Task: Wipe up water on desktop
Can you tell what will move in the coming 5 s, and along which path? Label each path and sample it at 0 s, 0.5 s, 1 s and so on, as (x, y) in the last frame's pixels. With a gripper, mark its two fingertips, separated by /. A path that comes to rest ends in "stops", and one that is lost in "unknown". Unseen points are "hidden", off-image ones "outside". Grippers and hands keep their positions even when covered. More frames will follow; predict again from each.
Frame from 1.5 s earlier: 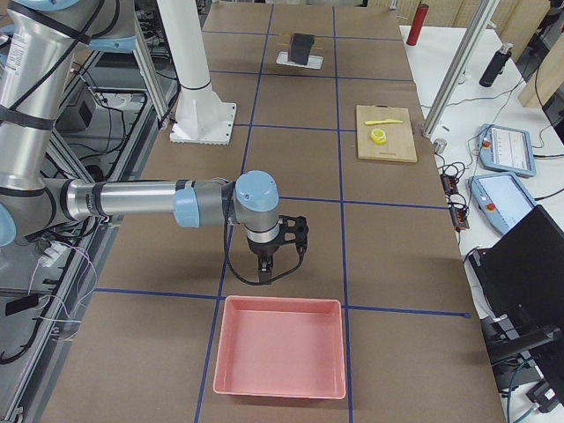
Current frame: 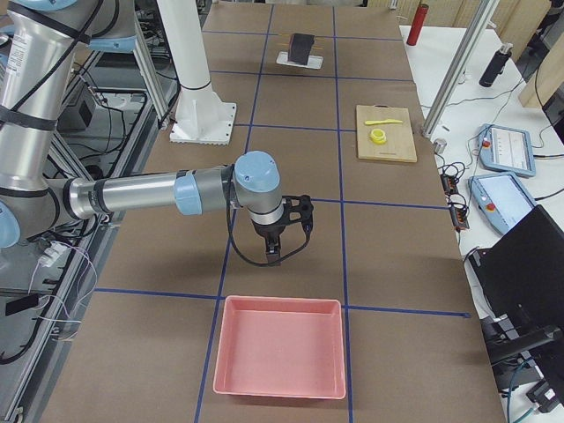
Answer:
robot's left gripper: outside outside outside (315, 15)/(310, 20) (311, 30)/(305, 33) (310, 37)/(307, 39) (311, 38)/(308, 40) (311, 39)/(308, 40) (311, 39)/(308, 41) (311, 39)/(310, 40) (312, 38)/(312, 38)

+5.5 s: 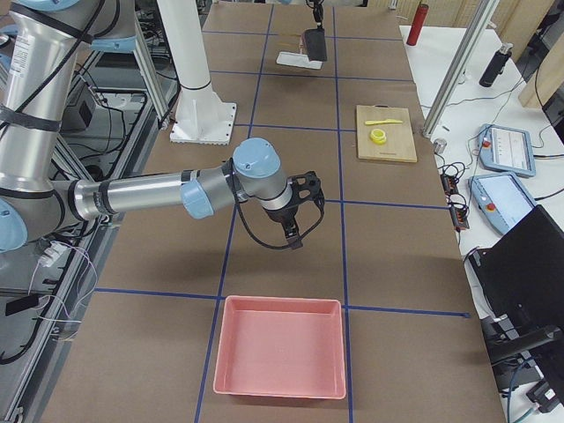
grey and pink cloth: (315, 45) (330, 44) (338, 49) (338, 54) (335, 56) (330, 59) (324, 61) (318, 64) (317, 64) (317, 64) (319, 69)
robot's left gripper: (319, 34)/(319, 34) (336, 30)/(336, 30) (344, 34)/(344, 34) (346, 38)/(347, 37) (344, 38)/(344, 38) (331, 42)/(331, 42) (323, 45)/(324, 45) stops
robot's right gripper: (291, 217)/(299, 245) (308, 185)/(324, 208) (316, 134)/(335, 150) (309, 101)/(328, 109) (303, 82)/(320, 86) (307, 78)/(321, 82) (310, 80)/(323, 84) (315, 83)/(320, 84) stops

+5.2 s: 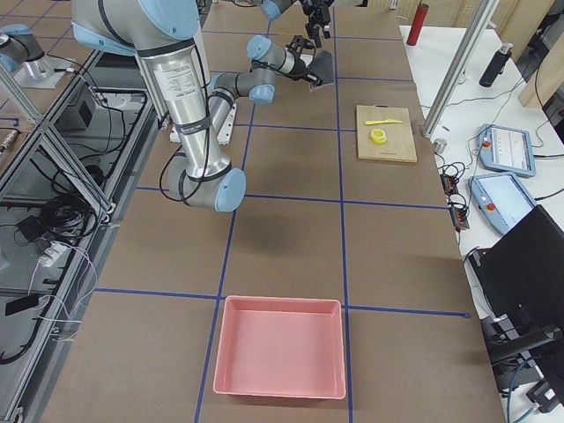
grey and pink cloth: (320, 71) (335, 88) (351, 106) (359, 123) (361, 140) (362, 158) (341, 204) (320, 250) (311, 243) (312, 200) (311, 165)
robot's left gripper: (320, 50)/(326, 42) (322, 51)/(329, 45) (327, 41)/(329, 41) (325, 18)/(323, 23) (315, 5)/(311, 13) outside/(299, 6) outside/(298, 0) stops
robot's right gripper: (320, 84)/(321, 84) (335, 87)/(336, 88) (353, 107)/(353, 107) (367, 132)/(368, 133) (368, 150)/(368, 150) (362, 160)/(363, 160) (339, 198)/(340, 198) (308, 261)/(309, 261) (313, 268)/(313, 268) (320, 216)/(320, 217) (312, 157)/(312, 158)

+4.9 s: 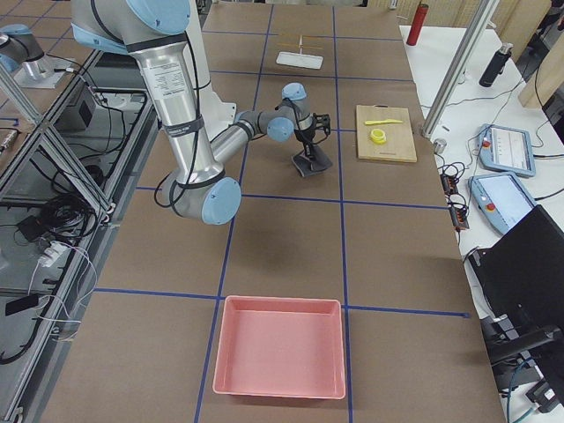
grey and pink cloth: (312, 162) (304, 181) (295, 201) (290, 212) (293, 201) (296, 191) (296, 182) (287, 178) (282, 179) (286, 192) (289, 205)
robot's right gripper: (313, 162)/(313, 162) (304, 161)/(304, 161) (288, 199)/(288, 199) (277, 259)/(277, 259) (286, 267)/(286, 268) (301, 223)/(301, 223) (295, 166)/(295, 166) (283, 162)/(283, 163) (267, 200)/(267, 201) (267, 243)/(267, 244) (282, 233)/(282, 233)

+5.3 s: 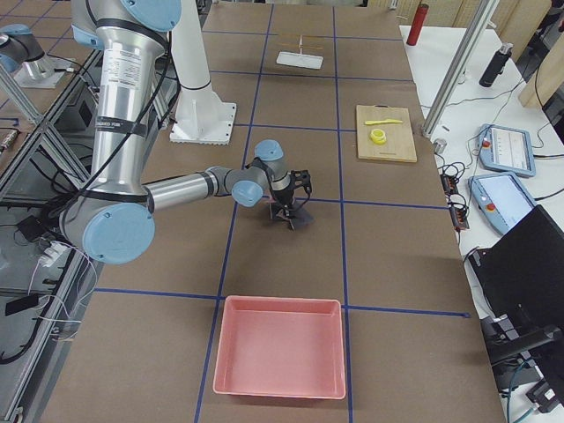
grey and pink cloth: (292, 214) (294, 164) (306, 154) (325, 167) (336, 186) (310, 233) (285, 280) (261, 323) (254, 336) (253, 341) (253, 347)
robot's right gripper: (294, 208)/(294, 208) (295, 162)/(295, 162) (297, 136)/(297, 136) (321, 148)/(321, 148) (338, 188)/(338, 188) (330, 235)/(331, 236) (286, 291)/(287, 292) (233, 326)/(233, 327) (243, 331)/(243, 333) (257, 309)/(257, 330) (297, 257)/(293, 288)

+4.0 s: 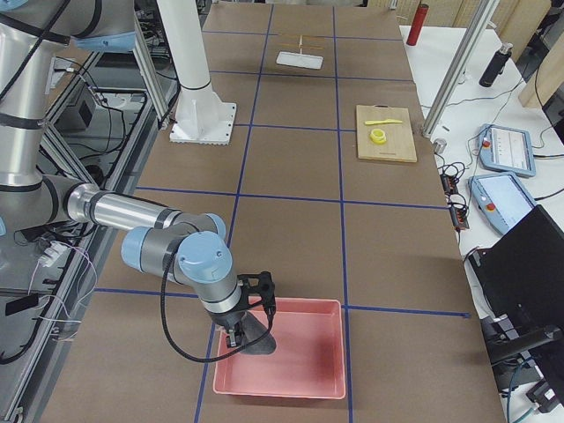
grey and pink cloth: (254, 336) (253, 341) (253, 347) stops
robot's right gripper: (242, 331)/(242, 333) (256, 311)/(256, 331) (296, 259)/(292, 290) (306, 238)/(304, 266) (301, 250)/(302, 277) (293, 253)/(297, 281) (289, 254)/(294, 283) (292, 248)/(296, 277) (295, 246)/(298, 274) stops

